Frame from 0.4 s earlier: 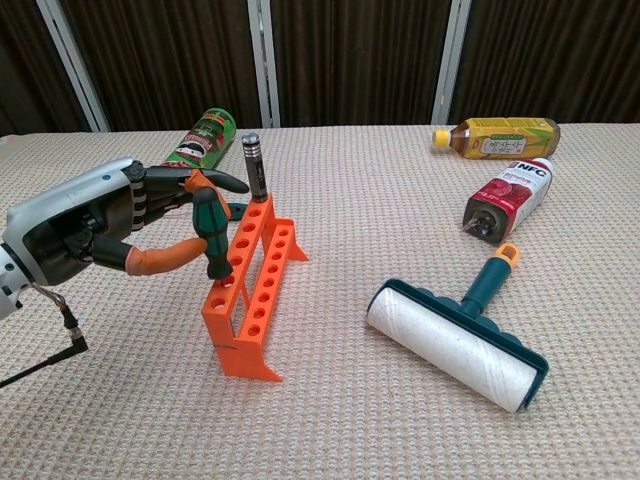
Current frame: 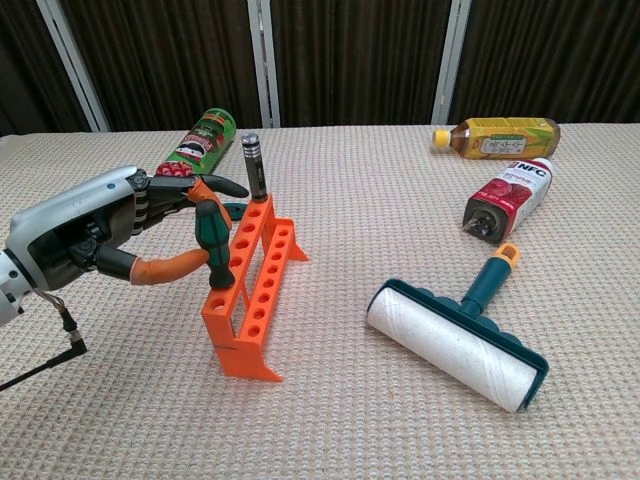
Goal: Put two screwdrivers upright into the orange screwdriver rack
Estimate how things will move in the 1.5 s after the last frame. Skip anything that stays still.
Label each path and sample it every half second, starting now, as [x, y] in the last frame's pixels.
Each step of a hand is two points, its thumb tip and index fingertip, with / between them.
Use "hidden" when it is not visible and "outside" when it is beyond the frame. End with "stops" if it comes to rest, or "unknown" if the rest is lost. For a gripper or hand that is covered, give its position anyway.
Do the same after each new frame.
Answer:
robot hand: [207, 254]/[230, 227] [199, 244]/[242, 196] [143, 196]/[190, 127] outside

